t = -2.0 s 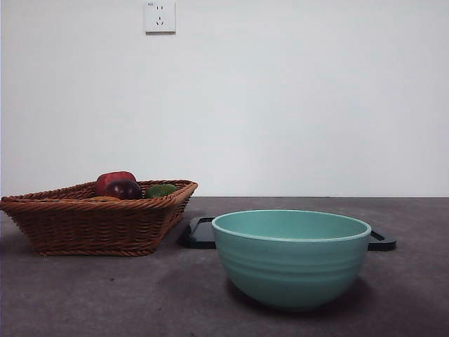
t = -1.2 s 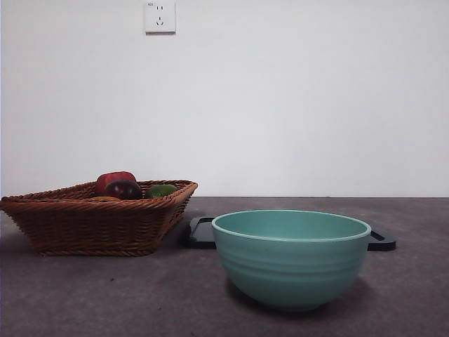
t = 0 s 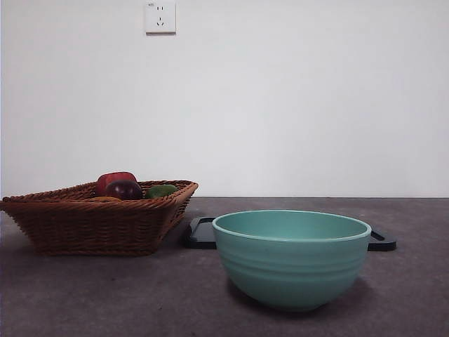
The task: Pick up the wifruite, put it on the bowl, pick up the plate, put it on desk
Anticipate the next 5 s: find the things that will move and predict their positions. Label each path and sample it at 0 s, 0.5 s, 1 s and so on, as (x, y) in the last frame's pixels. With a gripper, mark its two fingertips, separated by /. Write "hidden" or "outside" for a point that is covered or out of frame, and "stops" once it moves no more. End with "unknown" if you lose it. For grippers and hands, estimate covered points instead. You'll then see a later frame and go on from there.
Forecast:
orange fruit: (101, 215) (101, 215) (101, 215) (101, 215) (99, 215) (91, 201) (112, 141) (226, 114) (275, 200) (283, 256) (293, 262)
left gripper: outside outside (60, 103)/(125, 67) (58, 193)/(128, 182) (63, 221)/(129, 213) (67, 212)/(117, 211) (88, 147)/(145, 156) (196, 126)/(269, 132) (244, 210)/(315, 218) (251, 259)/(322, 264) (258, 254)/(340, 258)

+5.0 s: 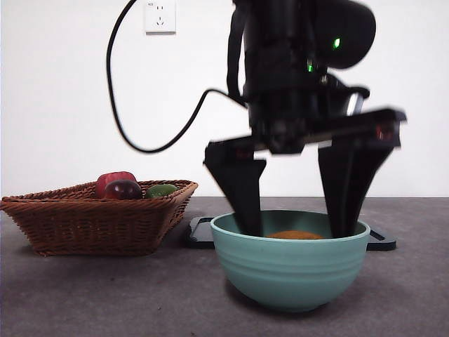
teal bowl: (290, 260) (290, 260) (290, 260) (290, 260) (290, 260) (290, 260) (292, 260) (297, 260) (286, 216) (279, 195) (272, 213)
right gripper: outside outside outside outside outside outside (343, 184)/(416, 191) (348, 231)/(373, 232) (334, 203)/(340, 202) (316, 184)/(323, 185) (305, 175)/(326, 181)

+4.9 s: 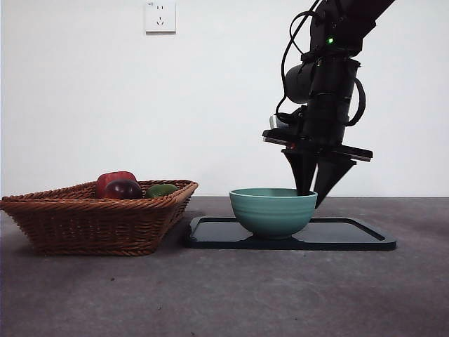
left gripper: outside outside outside outside (192, 15)/(246, 0) (223, 67)/(280, 49) (246, 151)/(305, 141) (247, 191)/(304, 189) (249, 203)/(295, 202) (248, 212)/(288, 211) (248, 205)/(286, 207)
right gripper: (304, 204)/(315, 209) (308, 65)/(366, 74) outside outside outside outside outside outside outside outside outside

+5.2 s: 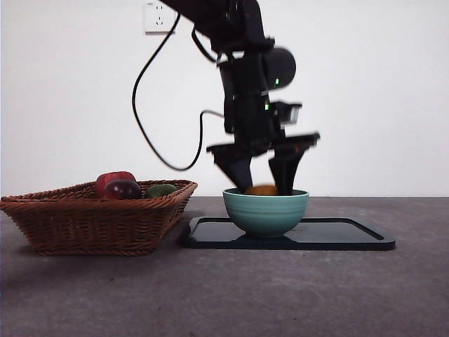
orange fruit: (262, 201) (261, 110) (136, 89) (86, 165) (100, 203) (101, 212) stops
left gripper: (248, 199)/(287, 203) (242, 112)/(283, 112) (113, 82)/(160, 97) (63, 163)/(113, 171) (79, 202)/(125, 206) (73, 198)/(126, 200) (53, 139)/(120, 140) outside outside outside outside

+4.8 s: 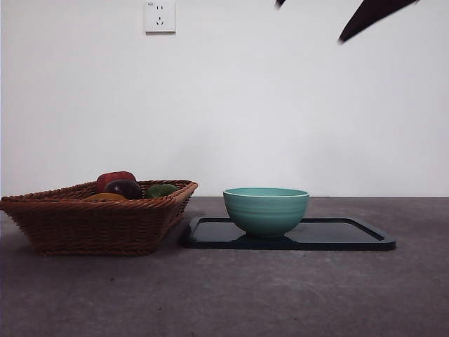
teal bowl: (266, 212) (266, 212) (268, 207) (279, 181) (286, 199) (285, 251) (284, 258) stops
right gripper: (278, 8)/(340, 42) (294, 174)/(358, 181) (289, 200)/(336, 207) (310, 178)/(331, 182) (327, 192)/(334, 192) (332, 236)/(340, 235) (312, 209)/(356, 213) outside outside outside outside

